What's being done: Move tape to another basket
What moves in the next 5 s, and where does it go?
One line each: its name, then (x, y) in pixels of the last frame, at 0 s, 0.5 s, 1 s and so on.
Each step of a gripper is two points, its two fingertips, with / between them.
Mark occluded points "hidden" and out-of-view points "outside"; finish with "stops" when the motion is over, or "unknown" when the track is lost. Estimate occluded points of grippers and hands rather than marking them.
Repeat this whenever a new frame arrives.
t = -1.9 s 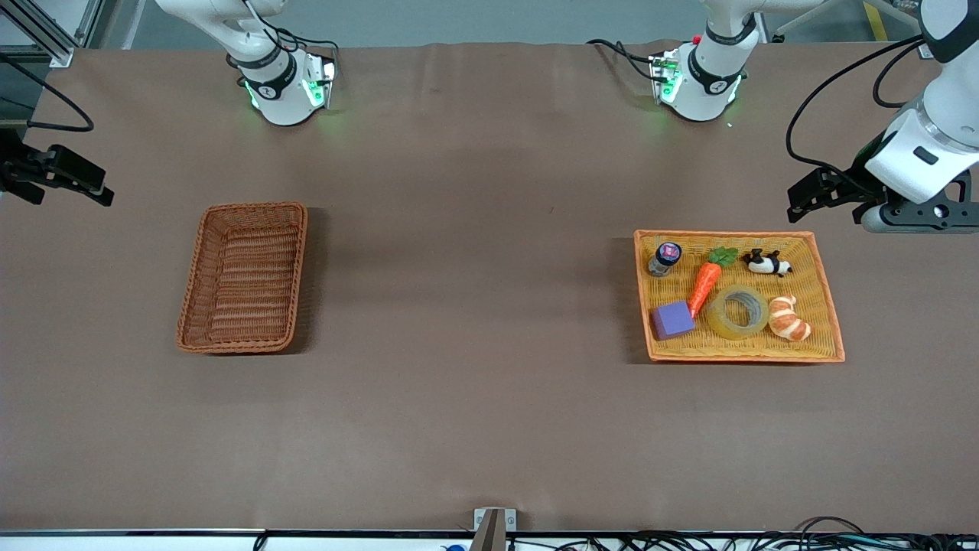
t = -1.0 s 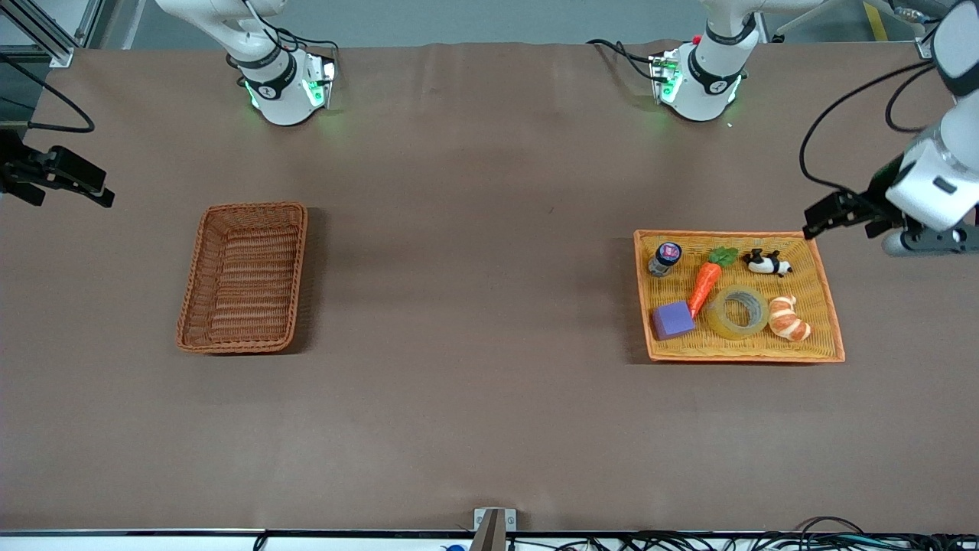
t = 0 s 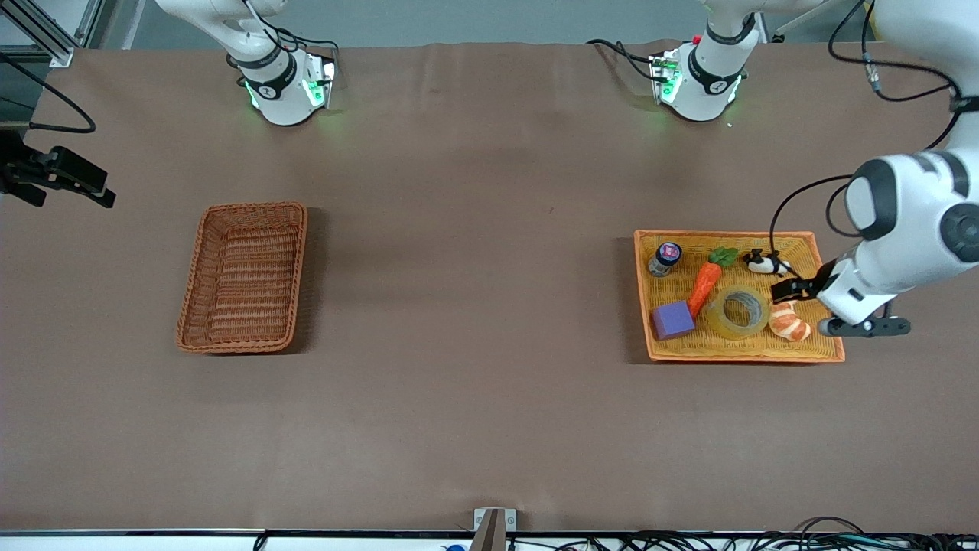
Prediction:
yellow tape roll: (737, 312) (737, 312) (737, 312) (737, 312) (736, 312) (739, 316) (750, 318) (676, 303) (543, 276) (453, 253) (416, 266)
robot's left gripper: (776, 299)/(821, 298) (755, 313)/(793, 312) (744, 313)/(779, 313) (742, 310)/(775, 311) (741, 307)/(767, 308) (750, 308)/(759, 309) (786, 321)/(797, 322) (704, 307)/(715, 308) (564, 273)/(574, 272) (471, 250)/(481, 250) (434, 265)/(443, 266)

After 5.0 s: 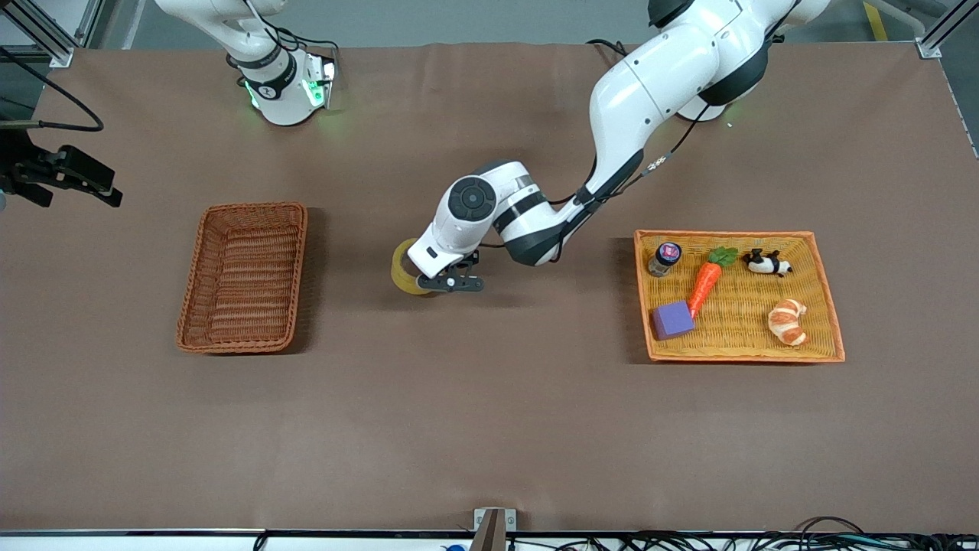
yellow tape roll: (416, 266) (413, 283) (413, 285) (413, 285) (413, 285) (413, 285) (414, 285) (416, 283) (419, 280) (374, 283) (303, 290)
robot's left gripper: (434, 265)/(443, 266) (429, 269)/(441, 271) (420, 271)/(449, 275) (483, 263)/(528, 265) (591, 281)/(646, 283) (768, 268)/(829, 273) (862, 227)/(924, 231) (832, 224)/(891, 230) (818, 227)/(879, 233) (823, 228)/(887, 234) (824, 232)/(887, 236)
robot's right gripper: (52, 200)/(117, 200) (52, 201)/(117, 201) (74, 210)/(137, 207) (250, 261)/(304, 253) (362, 272)/(408, 265) (366, 275)/(407, 268) (372, 283)/(412, 276) (380, 284)/(418, 277) (395, 285)/(409, 283) (387, 292)/(396, 291) (297, 303)/(308, 304)

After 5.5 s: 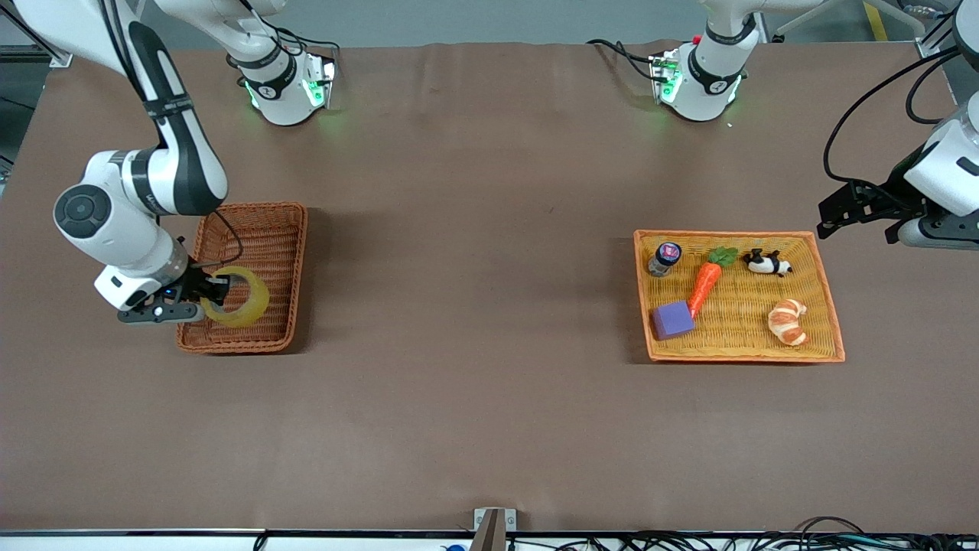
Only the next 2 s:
yellow tape roll: (234, 297) (241, 285) (248, 276) stops
robot's right gripper: (209, 302)/(219, 301) (209, 285)/(219, 284) (221, 283)/(234, 281) (180, 295)/(225, 289) (99, 244)/(159, 244)

